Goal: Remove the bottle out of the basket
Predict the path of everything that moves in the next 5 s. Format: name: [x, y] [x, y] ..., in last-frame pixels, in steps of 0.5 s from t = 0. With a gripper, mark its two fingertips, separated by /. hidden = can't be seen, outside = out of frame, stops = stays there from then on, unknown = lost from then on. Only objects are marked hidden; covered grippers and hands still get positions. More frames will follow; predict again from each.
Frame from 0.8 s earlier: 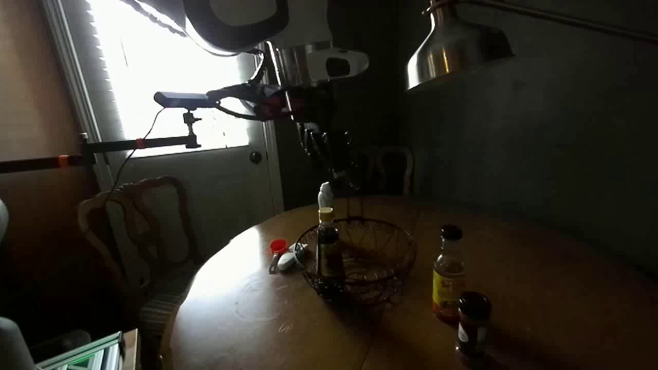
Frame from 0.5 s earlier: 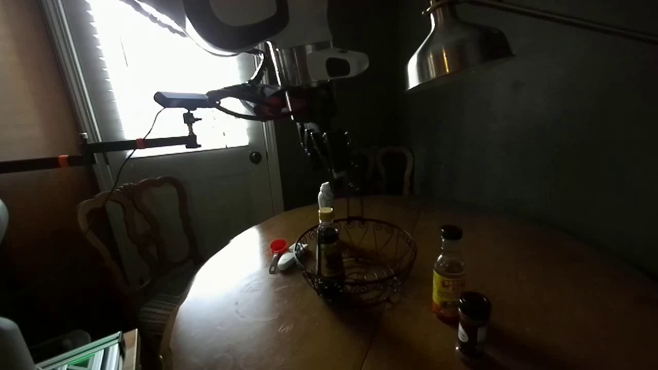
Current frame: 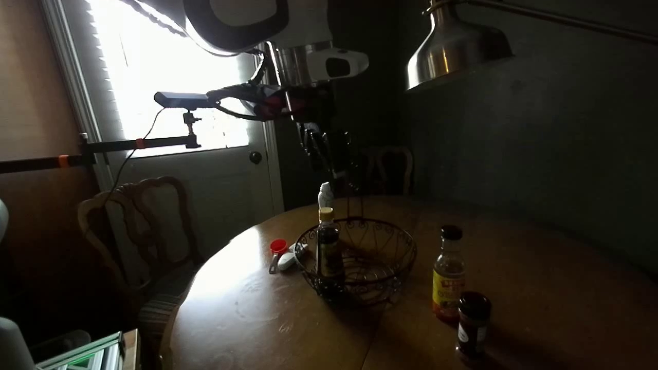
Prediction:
dark bottle with tan cap: [329, 255] [329, 255] [329, 255] [329, 255] [329, 255] [329, 255] [326, 252] [315, 242] [312, 236] [309, 230] [306, 227]
gripper: [339, 189]/[319, 172] [334, 177]/[311, 171] [329, 178]/[304, 178] [339, 191]/[310, 190] [341, 205]/[311, 201] [338, 217]/[321, 214] [334, 220]/[321, 218] [317, 202]/[306, 199] [314, 177]/[303, 175] [308, 167]/[298, 161] [308, 175]/[298, 168]

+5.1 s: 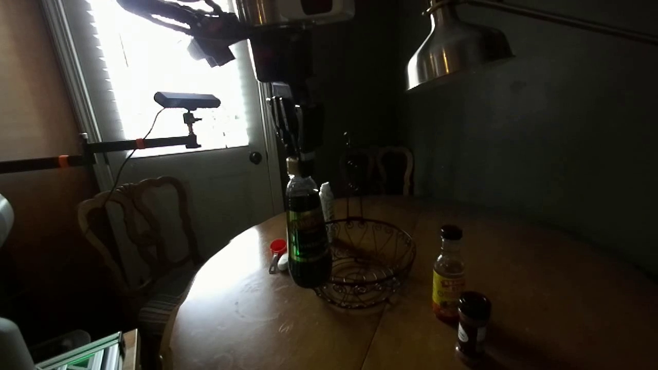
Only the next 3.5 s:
dark bottle with tan cap: [306, 228] [354, 244] [435, 284] [459, 310] [483, 336] [493, 345] stops
gripper: [309, 176]/[299, 169] [357, 192]/[347, 183] [440, 233]/[428, 219] [477, 270]/[464, 252] [499, 300]/[487, 281] [517, 311]/[503, 291] [533, 292]/[498, 253] [465, 265]/[429, 239]

